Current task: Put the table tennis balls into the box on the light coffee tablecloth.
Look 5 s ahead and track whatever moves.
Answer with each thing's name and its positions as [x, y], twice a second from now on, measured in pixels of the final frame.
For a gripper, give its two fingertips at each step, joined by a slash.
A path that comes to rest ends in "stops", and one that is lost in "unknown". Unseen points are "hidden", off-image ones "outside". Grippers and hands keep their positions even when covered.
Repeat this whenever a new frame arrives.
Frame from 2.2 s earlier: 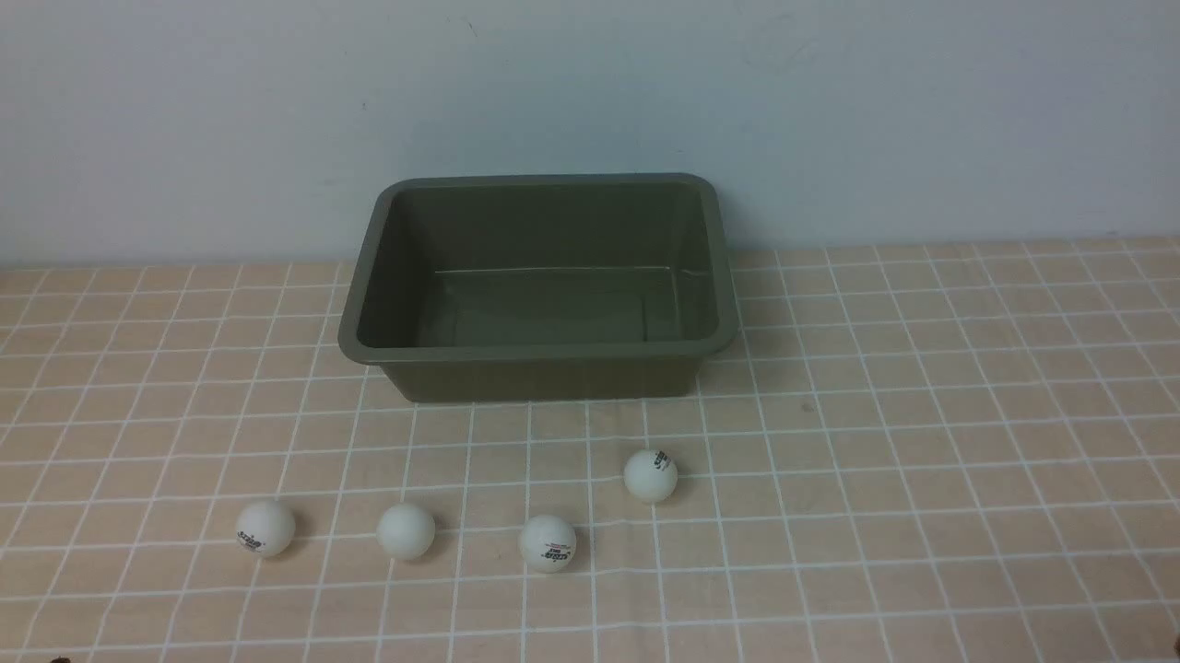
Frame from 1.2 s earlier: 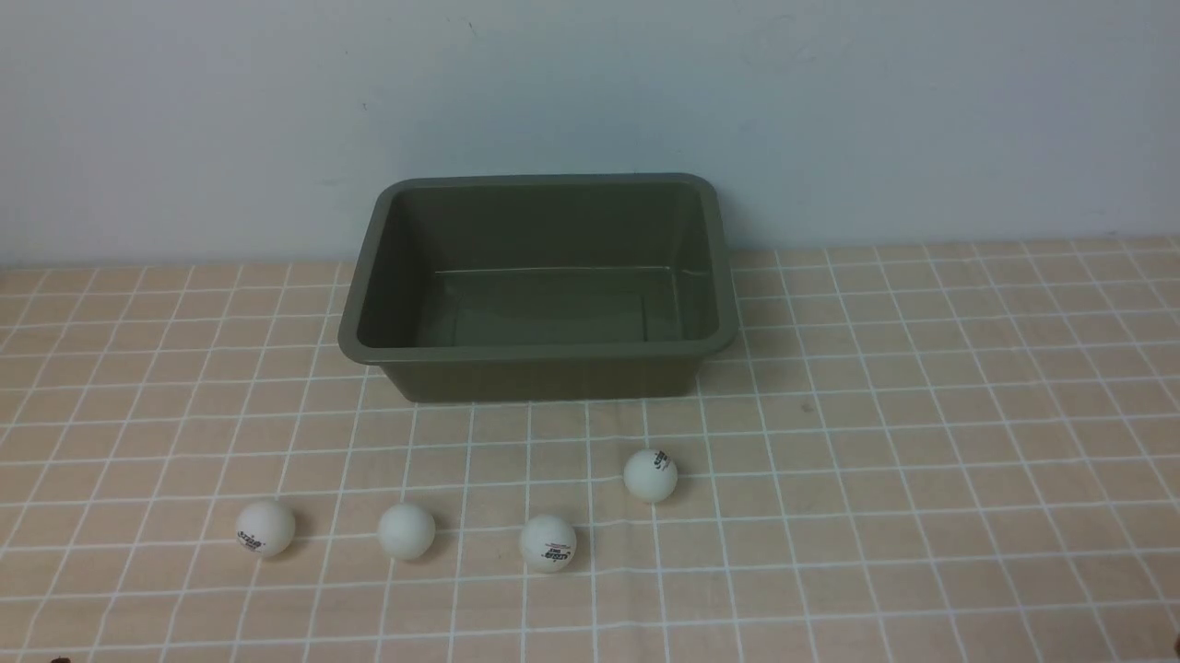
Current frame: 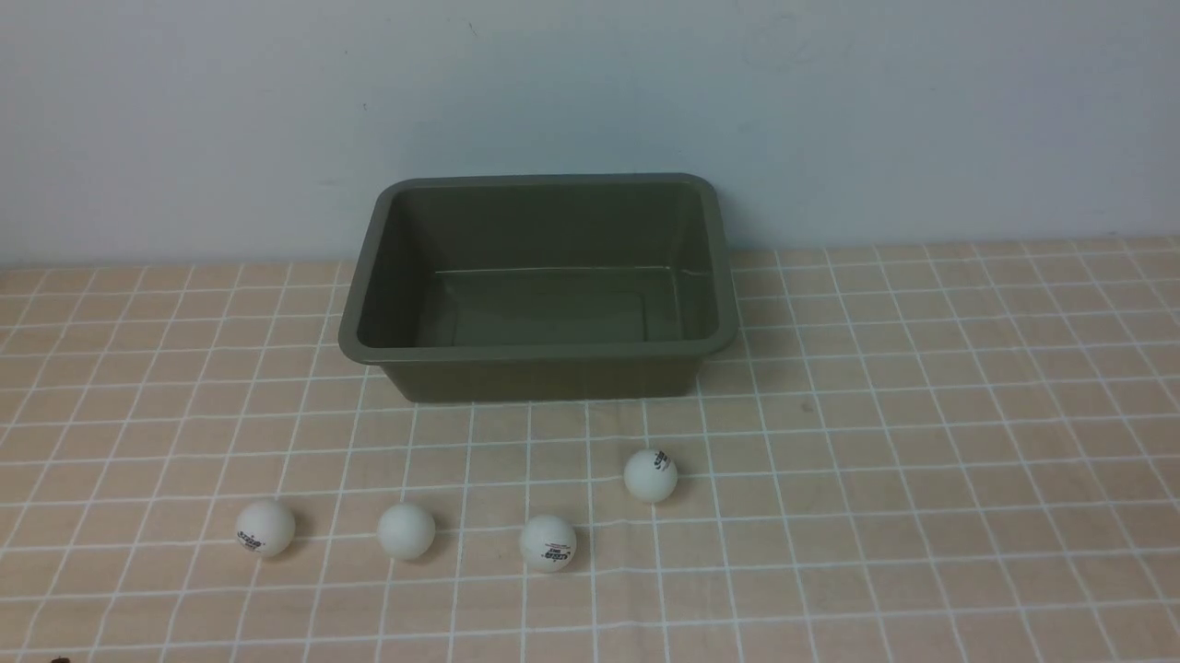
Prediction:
white table tennis ball: [265, 529] [265, 529] [265, 529] [265, 529] [265, 529] [265, 529] [265, 529] [265, 529] [264, 533] [325, 395] [407, 316]
robot's left gripper: outside outside outside outside/[20, 578] outside/[58, 522] [156, 493]/[205, 516] [201, 462]/[242, 478] [242, 496]/[285, 510] [249, 506]/[291, 518] [298, 451]/[328, 456] [391, 223]/[417, 230]

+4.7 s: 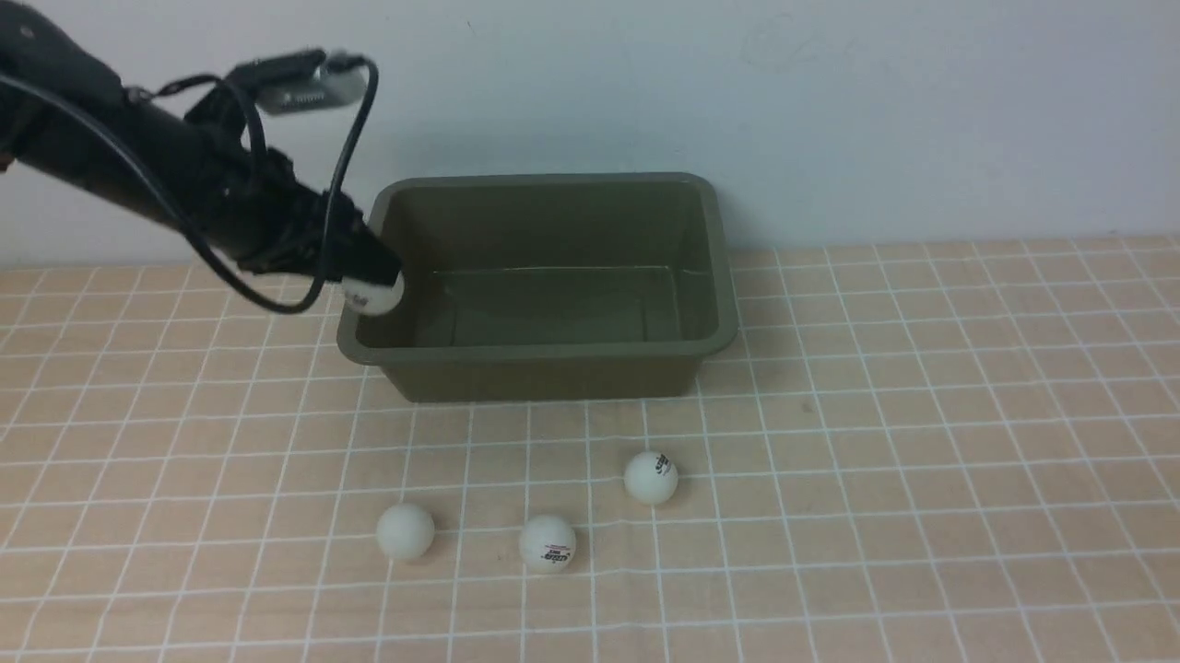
white table tennis ball: [372, 287] [437, 341] [482, 356] [506, 359] [503, 358] [488, 359] stops
white table tennis ball: [406, 530] [406, 530] [406, 530] [406, 530] [406, 530] hidden hidden [511, 290] [515, 245] [522, 326] [520, 329]
robot's left gripper: [360, 270]/[388, 271] [415, 256]/[445, 267] [291, 115]/[314, 114] [215, 245]/[227, 245] [336, 507]/[366, 529] [375, 517]/[415, 543] [401, 519]/[432, 537] [500, 288]/[531, 304] [513, 238]/[539, 256] [503, 245]/[539, 267] [507, 136]/[548, 149]

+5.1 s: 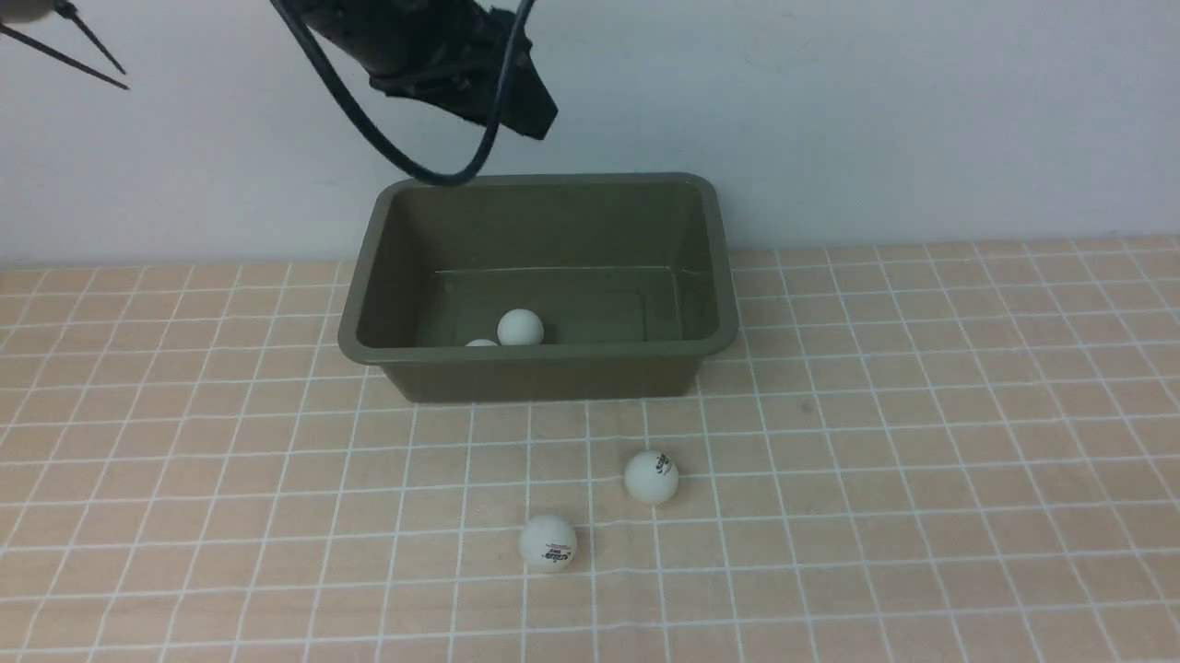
white table tennis ball: [520, 330] [520, 330] [520, 330] hidden hidden hidden [520, 330] hidden [520, 330] [520, 330] [549, 341]
white table tennis ball: [548, 543] [548, 543] [548, 543] [548, 543] [548, 543] hidden hidden [647, 379] hidden [489, 221] [435, 308]
robot's left gripper: [502, 113]/[543, 123] [439, 133]/[467, 136] [450, 519]/[471, 530] [482, 506]/[516, 522] [556, 509]/[587, 542] [535, 509]/[567, 545] [539, 527]/[573, 562] [610, 442]/[636, 469] [549, 172]/[583, 190] [479, 217]/[508, 237] [441, 59]/[484, 82]

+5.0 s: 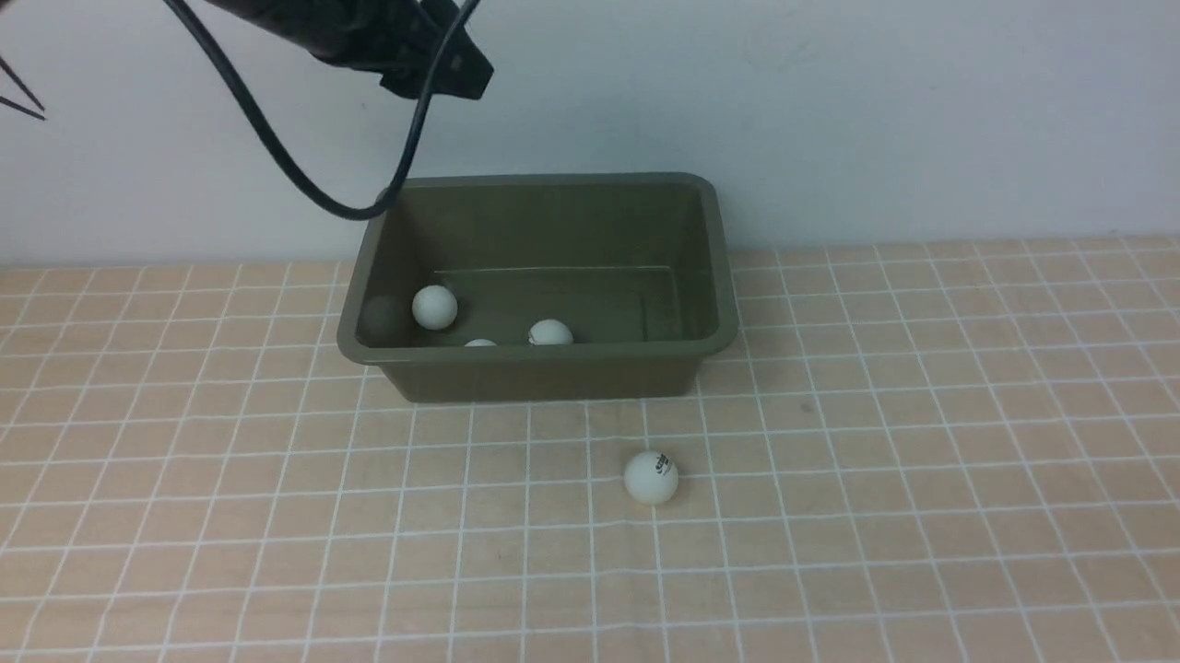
white table tennis ball: [549, 341] [583, 343] hidden hidden [592, 311] stops
white table tennis ball: [435, 308] [439, 304] [437, 328] [433, 344] [436, 338] [441, 324] stops
robot's left gripper: [441, 59]/[484, 82] [535, 196]/[571, 220] [595, 391]/[624, 426] [579, 327]/[601, 356] [474, 77]/[501, 101] outside/[253, 10] outside/[277, 22] [288, 33]/[320, 60] [296, 41]/[328, 67] stops
robot's right gripper: outside outside outside outside outside [1084, 632]/[1141, 558] [1013, 397]/[1046, 349] [901, 289]/[923, 269] [1024, 398]/[1077, 377] [812, 417]/[855, 390] [664, 429]/[717, 391]

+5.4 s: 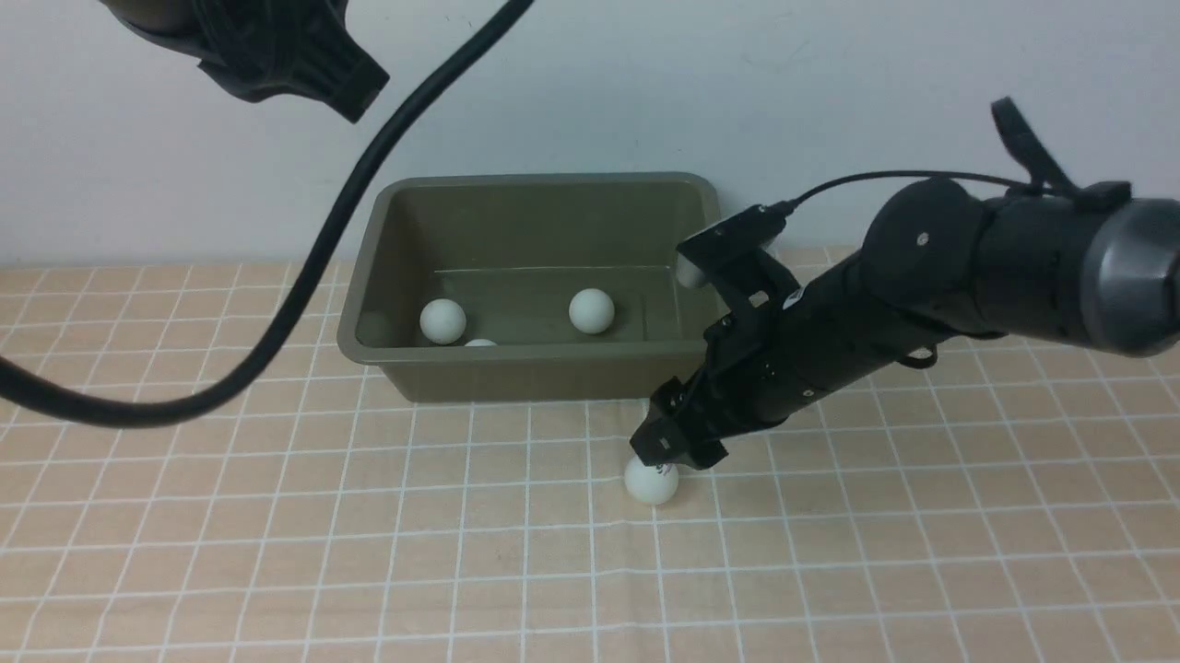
white table tennis ball: [651, 475] hidden [636, 400] [676, 271] [656, 326] hidden hidden hidden hidden hidden hidden
robot's left gripper: [298, 43]/[330, 69] [298, 43]/[330, 69] [298, 43]/[330, 69] [300, 44]/[332, 70] [318, 53]/[350, 79] [319, 54]/[351, 79] [321, 53]/[352, 78] [357, 54]/[389, 78] [365, 57]/[396, 80] [366, 57]/[397, 81] [372, 45]/[403, 69]
robot's right gripper: [645, 447]/[695, 412] [625, 489]/[673, 455] [624, 455]/[654, 431] [672, 252]/[705, 224] [642, 254]/[690, 215] outside outside outside outside outside [1178, 605]/outside

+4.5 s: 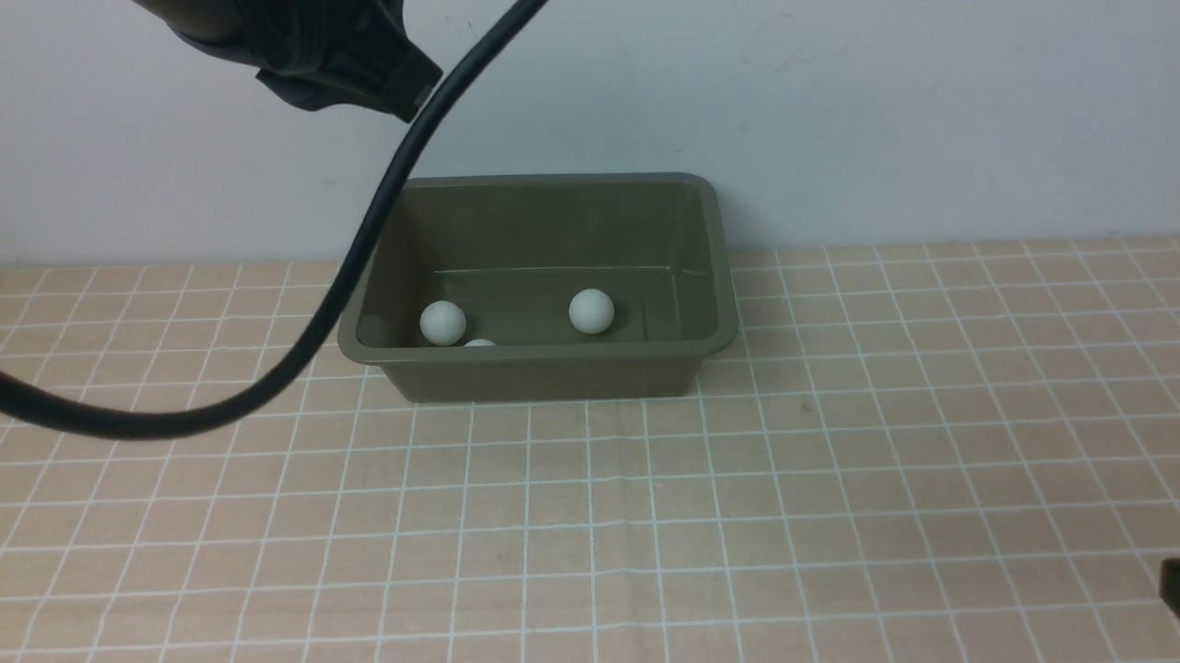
robot's left gripper: [366, 57]/[397, 81] [372, 45]/[403, 69] [394, 56]/[425, 78] [409, 77]/[440, 99] outside outside outside outside outside outside outside
robot's right gripper: outside [1178, 605]/outside [1170, 628]/outside stops

